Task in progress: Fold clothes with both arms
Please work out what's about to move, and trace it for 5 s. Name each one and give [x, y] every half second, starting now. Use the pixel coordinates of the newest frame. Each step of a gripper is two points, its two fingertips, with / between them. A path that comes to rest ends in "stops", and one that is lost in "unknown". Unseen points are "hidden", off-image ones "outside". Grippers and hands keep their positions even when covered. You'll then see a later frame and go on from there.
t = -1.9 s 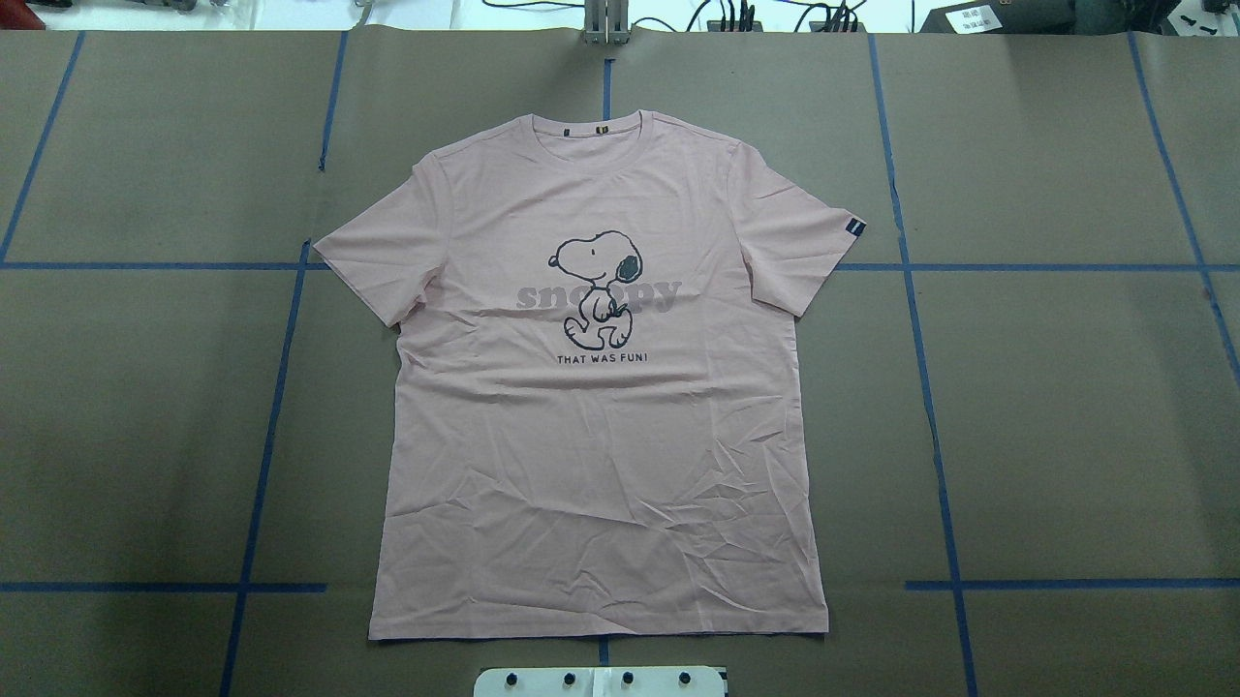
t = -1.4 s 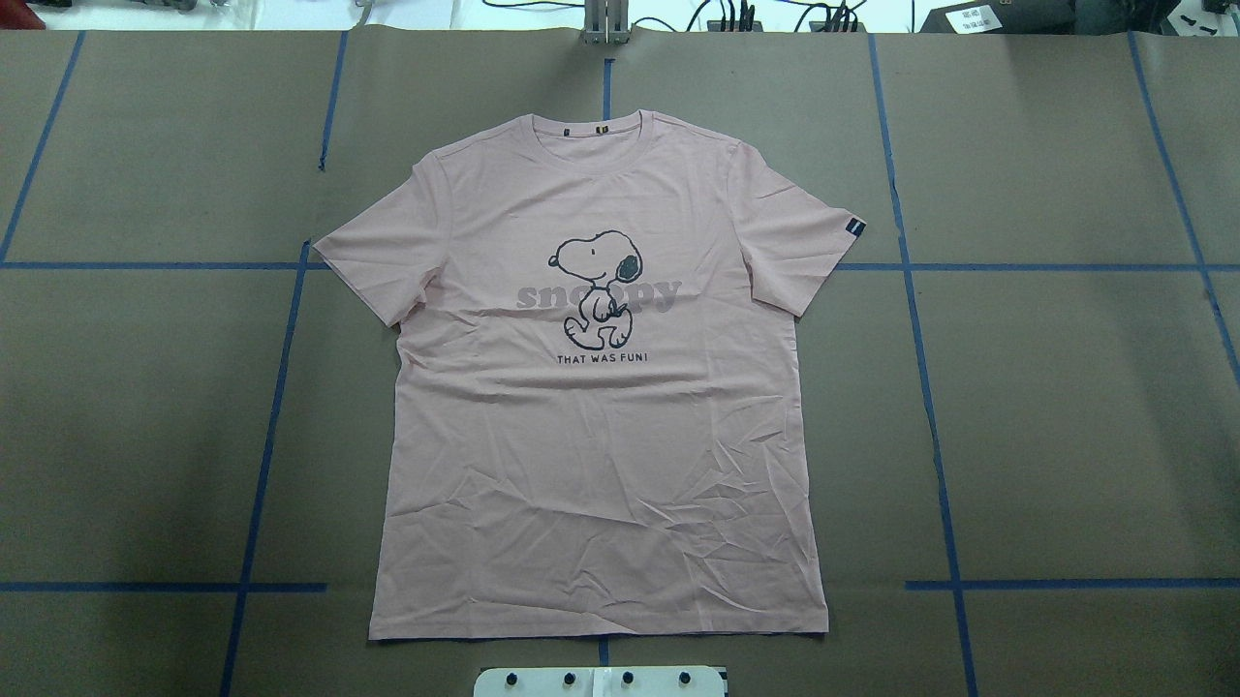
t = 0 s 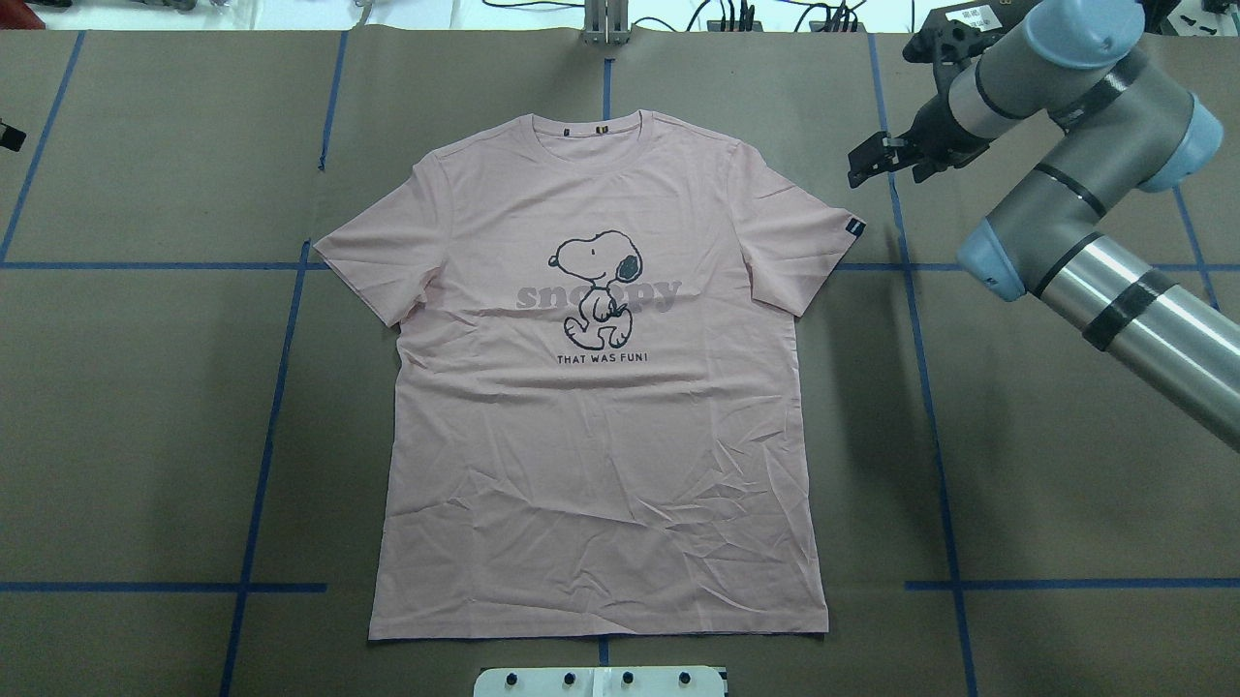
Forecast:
robot's left gripper: outside/[19, 144] outside/[37, 126] outside/[36, 124] outside/[38, 132] outside/[40, 132] outside/[41, 136] outside/[40, 137] outside/[43, 132] outside/[63, 114] [168, 148]/[240, 143] [274, 216]/[342, 203]
robot's right gripper: [857, 182]/[917, 177] [820, 221]/[879, 215] [824, 232]/[879, 225] [831, 229]/[867, 224] [838, 222]/[840, 222] [781, 212]/[782, 212] [682, 205]/[683, 205] [646, 180]/[655, 180] [615, 191]/[672, 190] [666, 223]/[736, 229] [756, 228]/[831, 238]

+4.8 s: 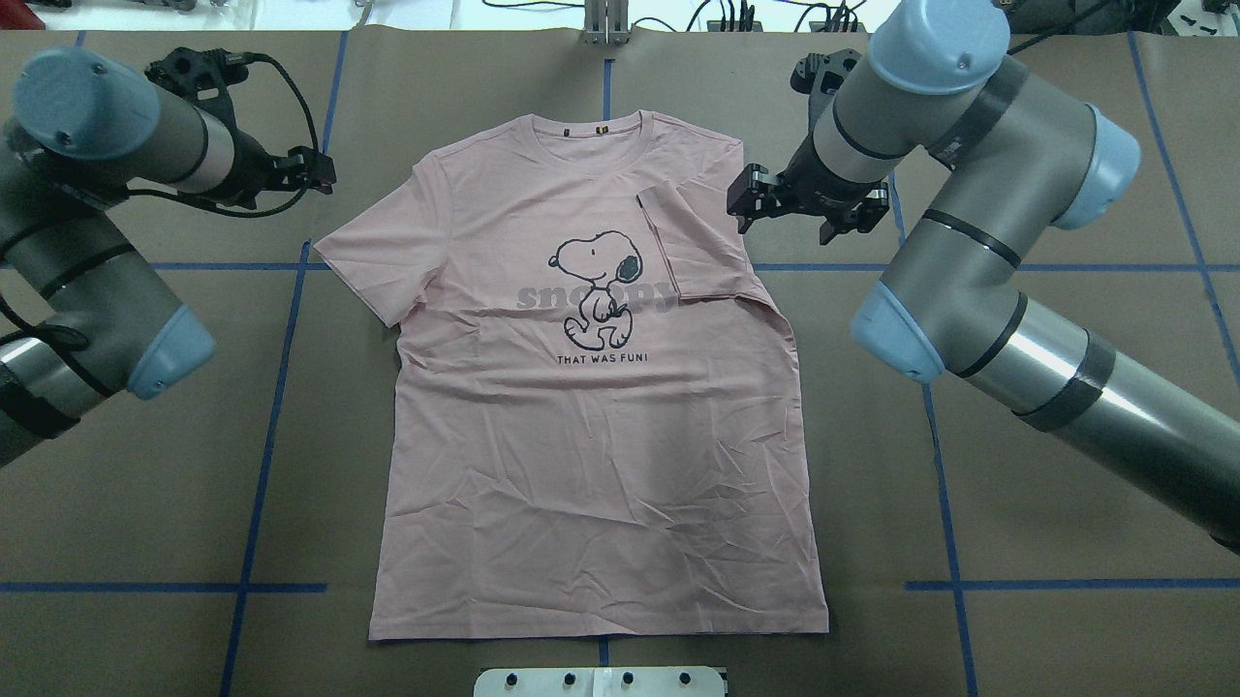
robot's left gripper: [255, 198]/[325, 186] [289, 237]/[354, 225] [300, 250]/[360, 240] [312, 255]/[362, 248] [355, 244]/[356, 243] [405, 215]/[405, 215] [516, 206]/[516, 205] [515, 212]/[552, 199] [436, 260]/[503, 236] [344, 338]/[414, 316] [327, 374]/[399, 354]
robot's right gripper: [739, 229]/[814, 239] [763, 228]/[838, 239] [765, 230]/[839, 241] [765, 232]/[839, 243] [763, 234]/[837, 245] [768, 239]/[841, 249] [778, 245]/[851, 256] [782, 250]/[853, 260] [774, 277]/[846, 290] [742, 447]/[818, 464] [751, 552]/[827, 568]

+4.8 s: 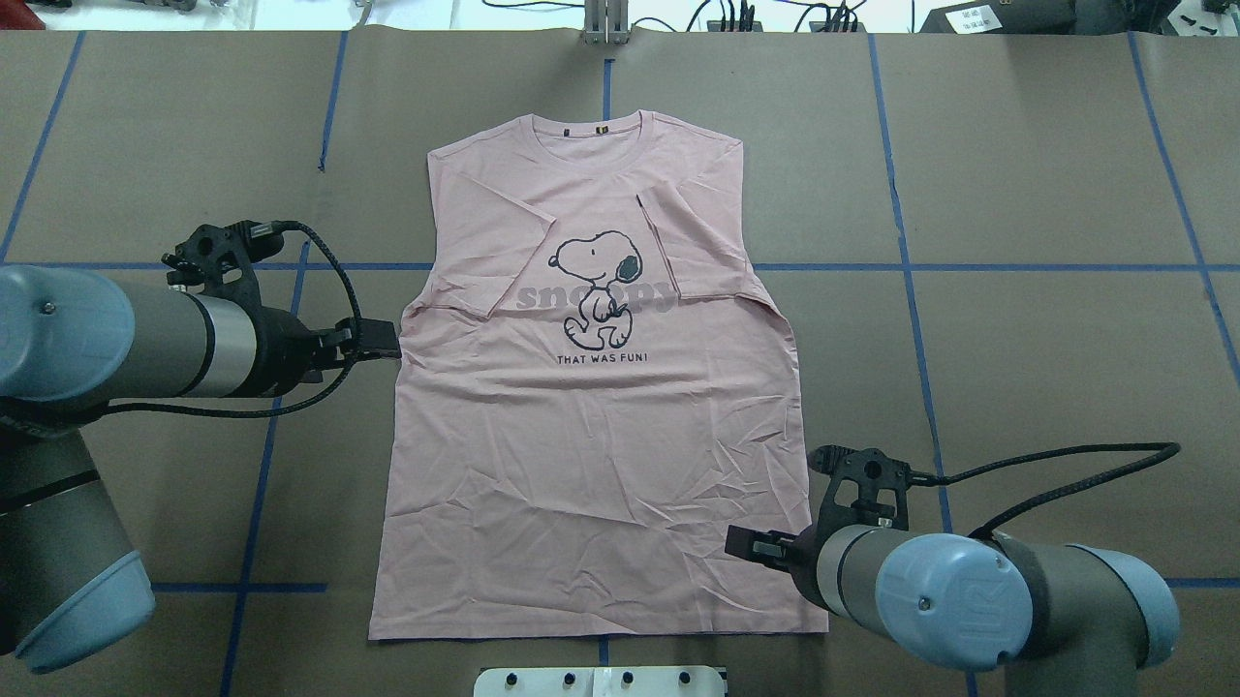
pink Snoopy T-shirt: [599, 385] [599, 385] [599, 385] [599, 385] [599, 385] [599, 385] [599, 385] [599, 385] [599, 385] [598, 388] [599, 412]
robot's left gripper: [326, 368]/[398, 347] [332, 381]/[404, 361] [335, 382]/[407, 362] [333, 384]/[406, 363] [339, 435]/[413, 415] [342, 543]/[416, 514] [342, 623]/[417, 589] [344, 628]/[411, 597] [373, 624]/[399, 613] [393, 619]/[394, 619] [367, 627]/[369, 627]
robot's right gripper: [742, 534]/[819, 551] [760, 567]/[837, 583] [769, 596]/[842, 611] [788, 609]/[818, 614] [798, 609]/[800, 610] [791, 608]/[793, 608] [788, 601]/[790, 602] [788, 595]/[790, 596] [786, 594]/[788, 595] [790, 589]/[792, 590] [819, 607]/[821, 607]

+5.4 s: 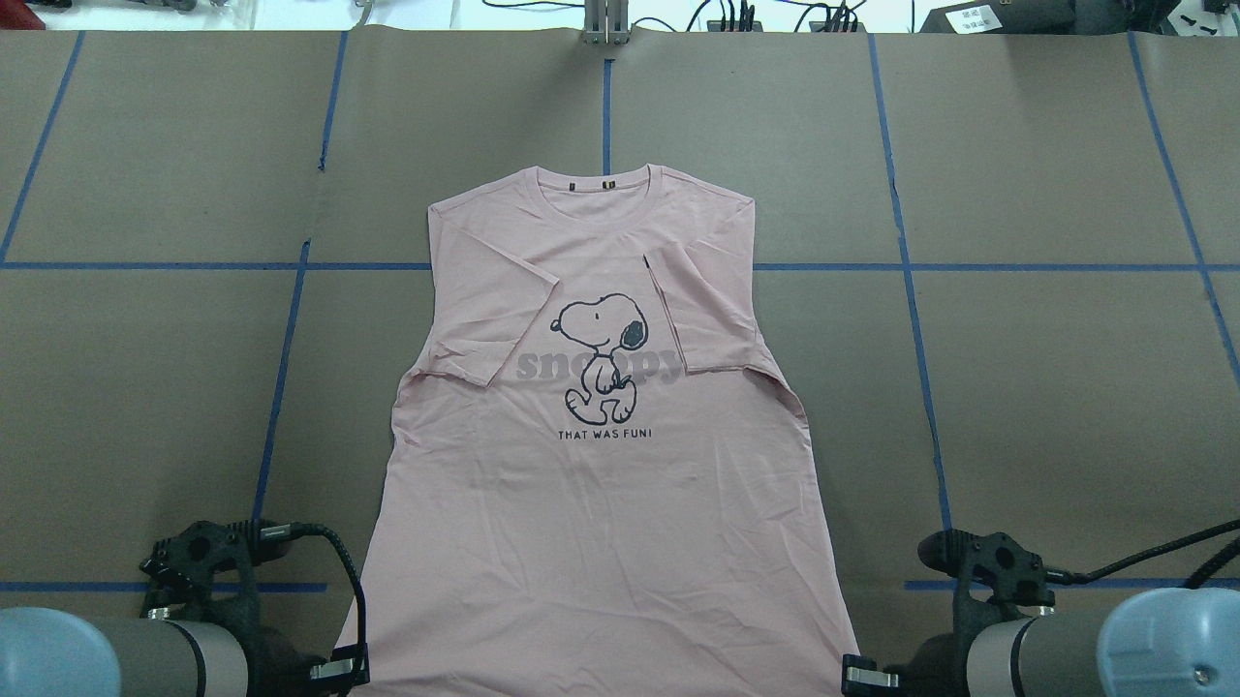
pink Snoopy T-shirt: [603, 461] [606, 478] [606, 451] [599, 362] [595, 345] stops
robot's left gripper: [344, 669]/[346, 668] [342, 685]/[343, 684] [365, 513]/[367, 512] [366, 381]/[368, 381] [373, 285]/[374, 285] [381, 261]/[383, 261] [381, 264]/[383, 263] [396, 259]/[398, 259] [384, 261]/[416, 255] [364, 259]/[434, 247] [369, 254]/[439, 240]
robot's right gripper: [853, 689]/[856, 690] [870, 684]/[872, 684] [816, 485]/[818, 485] [792, 314]/[794, 314] [776, 230]/[777, 230] [775, 215]/[776, 215] [772, 212]/[774, 213] [764, 214]/[765, 214] [754, 221]/[774, 223] [738, 237]/[801, 247] [776, 326]/[841, 341]

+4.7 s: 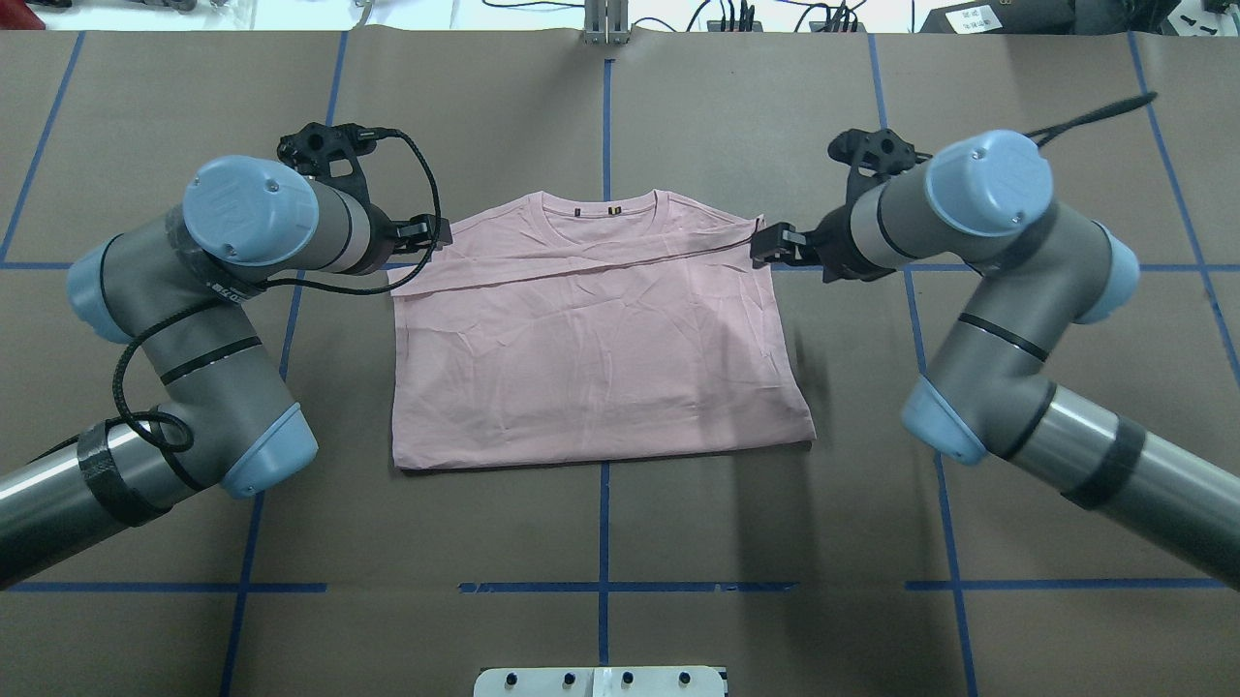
pink Snoopy T-shirt: [597, 335] [597, 335] [597, 335] [597, 335] [597, 336] [597, 337] [597, 337] [597, 337] [597, 337] [597, 337] [632, 368]
robot's right gripper: [757, 264]/[821, 277] [777, 355]/[842, 370] [763, 396]/[826, 407] [762, 404]/[818, 414] [789, 415]/[794, 415] [797, 419]/[798, 419] [776, 424]/[805, 429] [763, 429]/[832, 439] [767, 439]/[824, 448] [790, 446]/[794, 447] [803, 446]/[804, 446]

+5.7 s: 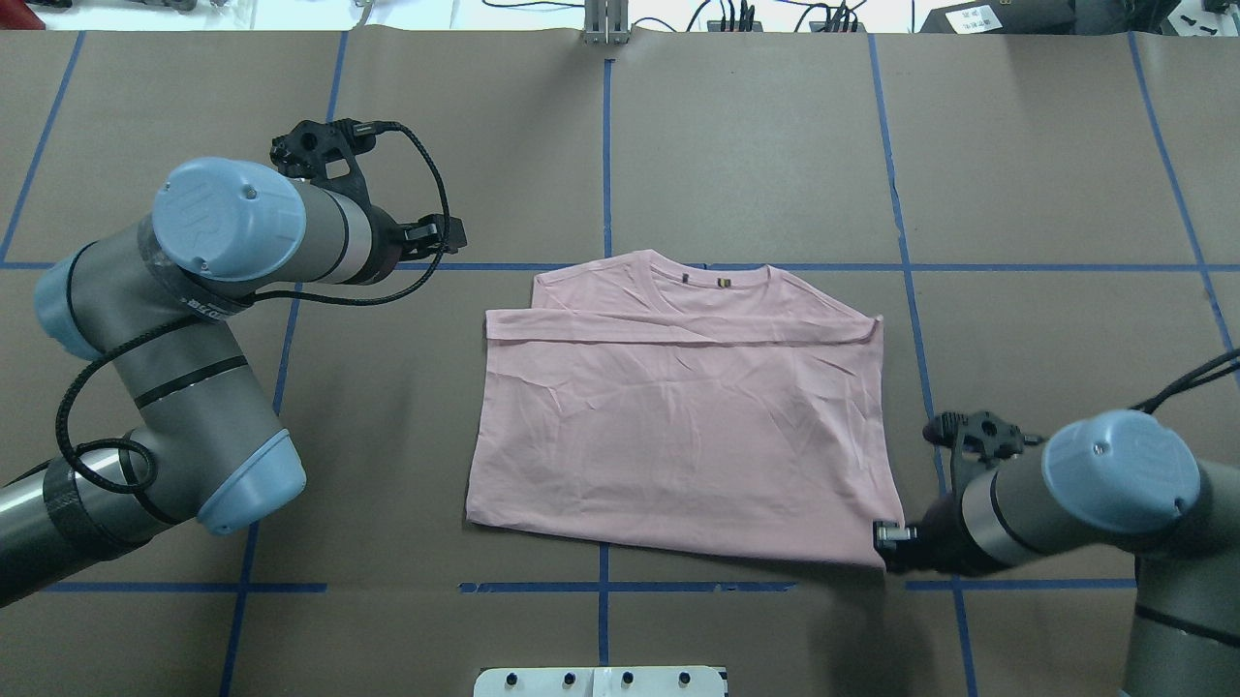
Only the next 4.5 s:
pink Snoopy T-shirt: [684, 414] [711, 462] [711, 470] [711, 470] [711, 470] [711, 470] [711, 470] [709, 470] [709, 470] [676, 439]
robot's left gripper: [379, 262]/[452, 244] [382, 270]/[457, 252] [399, 325]/[474, 303] [445, 474]/[515, 436] [457, 526]/[523, 483] [458, 534]/[523, 491] [467, 541]/[523, 501] [486, 530]/[503, 517] [494, 513]/[496, 511] [457, 399]/[459, 398]
robot's right gripper: [889, 555]/[890, 555] [898, 659]/[900, 659] [861, 602]/[911, 616] [839, 474]/[915, 504] [842, 439]/[916, 472] [843, 436]/[916, 470] stops

